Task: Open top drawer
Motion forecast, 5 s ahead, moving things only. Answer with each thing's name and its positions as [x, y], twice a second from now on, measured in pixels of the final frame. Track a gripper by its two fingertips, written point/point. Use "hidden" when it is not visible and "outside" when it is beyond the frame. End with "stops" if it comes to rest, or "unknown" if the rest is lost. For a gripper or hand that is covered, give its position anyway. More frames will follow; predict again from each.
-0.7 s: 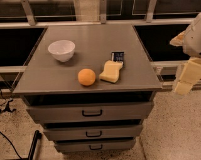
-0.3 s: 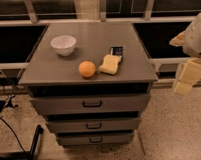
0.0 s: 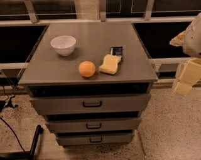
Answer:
robot gripper: [170, 43]/[176, 96] [163, 54]/[167, 106] [156, 65]/[158, 115] [152, 71]/[153, 120] [149, 77]/[148, 126] [143, 82]/[142, 129] [138, 85]/[137, 130] [133, 87]/[132, 131] [129, 88]/[128, 130] [127, 89]/[125, 129] [124, 89]/[122, 128]

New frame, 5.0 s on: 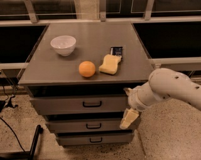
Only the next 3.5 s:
gray drawer with black handle: [91, 104] [91, 104] [91, 104] [91, 104] [91, 105] [90, 108] [90, 110] [90, 111]
robot gripper: [124, 89]/[122, 128] [124, 90]/[122, 126] [125, 90]/[122, 126] [125, 90]/[123, 127] [126, 93]/[125, 131] [126, 98]/[126, 135] [126, 101]/[127, 139] [126, 103]/[128, 142]

